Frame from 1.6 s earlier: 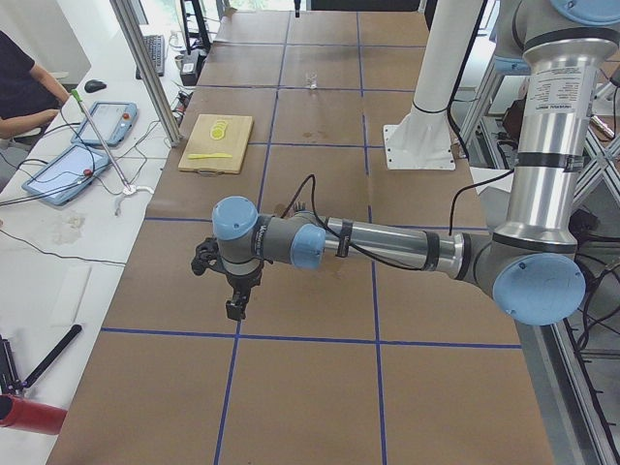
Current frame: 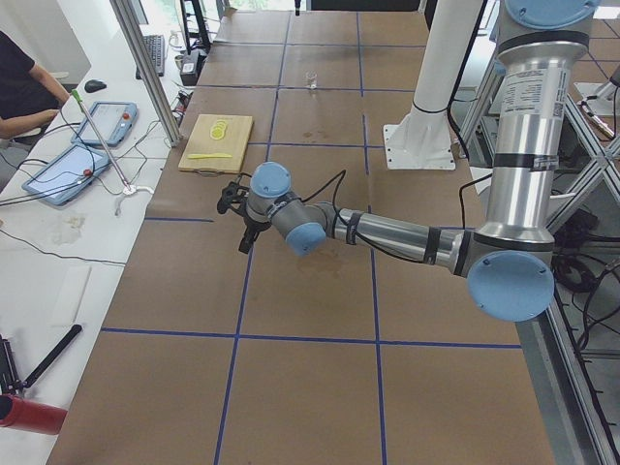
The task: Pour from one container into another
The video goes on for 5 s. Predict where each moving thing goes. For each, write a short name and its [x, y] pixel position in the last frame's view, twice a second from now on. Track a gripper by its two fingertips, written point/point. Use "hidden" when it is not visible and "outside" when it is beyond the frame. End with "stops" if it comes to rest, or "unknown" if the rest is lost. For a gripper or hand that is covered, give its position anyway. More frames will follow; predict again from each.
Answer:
robot's left gripper: [246, 249]/[260, 224] [269, 209]/[280, 187] [284, 197]/[291, 175] [302, 209]/[306, 188] [308, 217]/[310, 196] [308, 226]/[310, 205] [304, 228]/[306, 209] [297, 231]/[298, 212] [295, 232]/[296, 213] stops

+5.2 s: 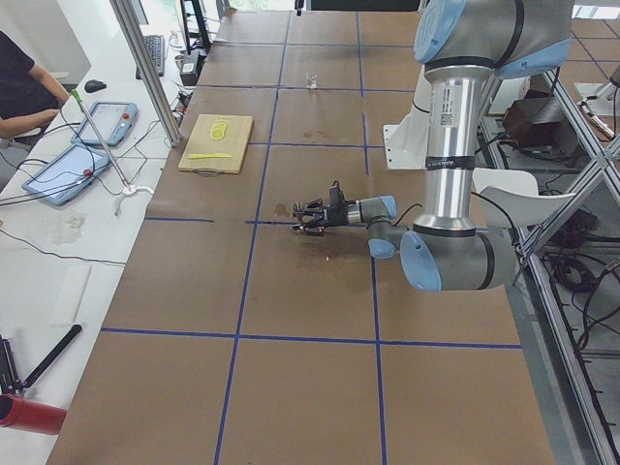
small metal jigger: [299, 217] [299, 217] [299, 217] [299, 217] [299, 214] [299, 209] [299, 203] [299, 194] [300, 186] stops
robot's left gripper: [293, 228]/[294, 215] [293, 226]/[293, 217] [292, 224]/[293, 216] [292, 223]/[292, 216] [292, 222]/[292, 218] [292, 219]/[293, 214] [292, 205]/[293, 201] [293, 193]/[295, 189] [294, 189]/[296, 186] [294, 188]/[295, 185] [294, 184]/[295, 180]
robot's right gripper: [298, 20]/[296, 15] [298, 21]/[295, 15] [298, 21]/[296, 15] [298, 21]/[296, 16] [298, 22]/[296, 17] [297, 23]/[295, 17] [296, 27]/[292, 21] [298, 40]/[294, 34] [308, 50]/[305, 44] [314, 62]/[311, 53] [322, 73]/[319, 62]

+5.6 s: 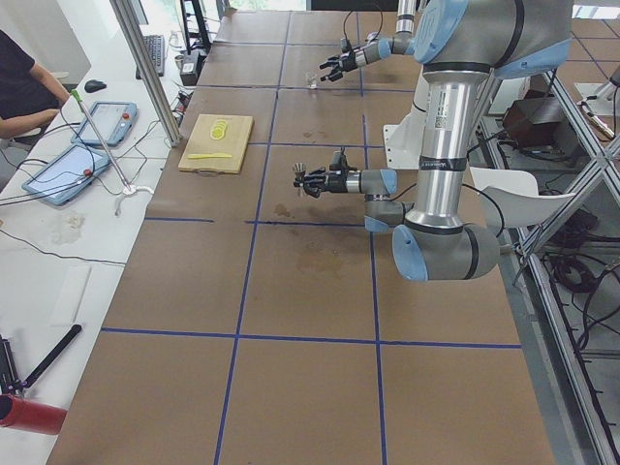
small metal jigger: [299, 180] [299, 180] [299, 180] [299, 180] [299, 180] [299, 180] [299, 180] [300, 179] [300, 177] [301, 175] [303, 161]
robot's left gripper: [294, 184]/[295, 181] [294, 184]/[295, 181] [294, 184]/[295, 180] [293, 184]/[295, 181] [293, 185]/[295, 181] [293, 186]/[295, 182] [293, 186]/[295, 182] [293, 186]/[295, 182] [294, 186]/[295, 182] [295, 181]/[297, 178] [300, 160]/[302, 156]
robot's right gripper: [319, 82]/[318, 71] [318, 86]/[317, 76] [315, 86]/[315, 76] [313, 89]/[313, 78] [312, 90]/[312, 79] [311, 90]/[311, 80] [310, 90]/[311, 80] [309, 89]/[310, 81] [306, 87]/[307, 80] [303, 91]/[303, 84] [302, 99]/[301, 92]

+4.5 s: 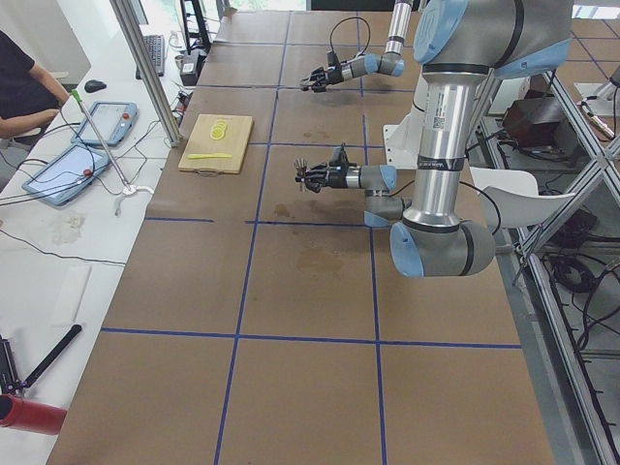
small metal jigger: [301, 175] [303, 160] [304, 146] [306, 138] [308, 139] [310, 138] [312, 133] [312, 131] stops
small clear glass cup: [305, 82] [306, 88] [307, 93] [307, 96] [308, 95] [310, 94] stops
robot's left gripper: [295, 181]/[297, 177] [300, 159]/[302, 156] [300, 149]/[303, 146] [300, 141]/[303, 138] [300, 143]/[303, 140] [304, 143]/[307, 141] [306, 135]/[309, 133] [306, 130]/[309, 128] stops
robot's right gripper: [303, 91]/[303, 84] [302, 99]/[301, 92] [306, 105]/[304, 98] [306, 105]/[304, 98] [306, 104]/[304, 98] [308, 103]/[305, 97] [311, 99]/[308, 93] [313, 98]/[309, 91] stops

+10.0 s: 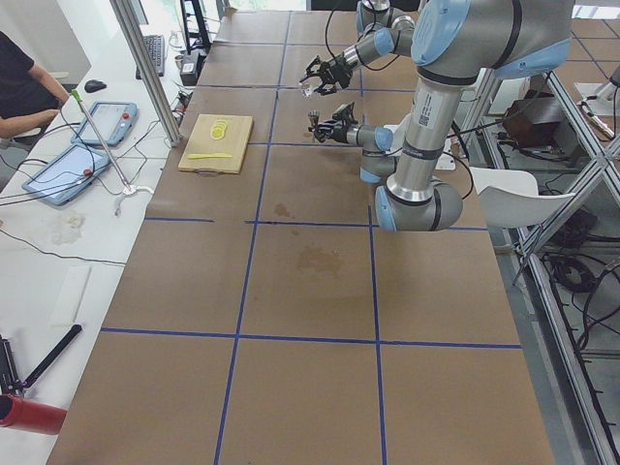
small metal jigger: [315, 127] [314, 127] [314, 127] [313, 126] [309, 130] [301, 146] [295, 163] [295, 178] [295, 194] [297, 203] [300, 206]
small clear glass cup: [307, 90] [307, 90] [306, 89] [305, 86] [305, 80] [306, 74] stops
robot's left gripper: [309, 130]/[312, 127] [309, 130]/[312, 127] [309, 129]/[312, 127] [309, 128]/[311, 125] [303, 130]/[306, 127] [295, 144]/[297, 141] [288, 167]/[290, 163] [286, 190]/[289, 187] [290, 202]/[293, 198] [287, 208]/[290, 204] [289, 214]/[291, 209]
robot's right gripper: [306, 94]/[299, 84] [306, 94]/[298, 84] [305, 93]/[298, 83] [305, 95]/[298, 84] [305, 87]/[300, 76] [305, 79]/[302, 69] stops

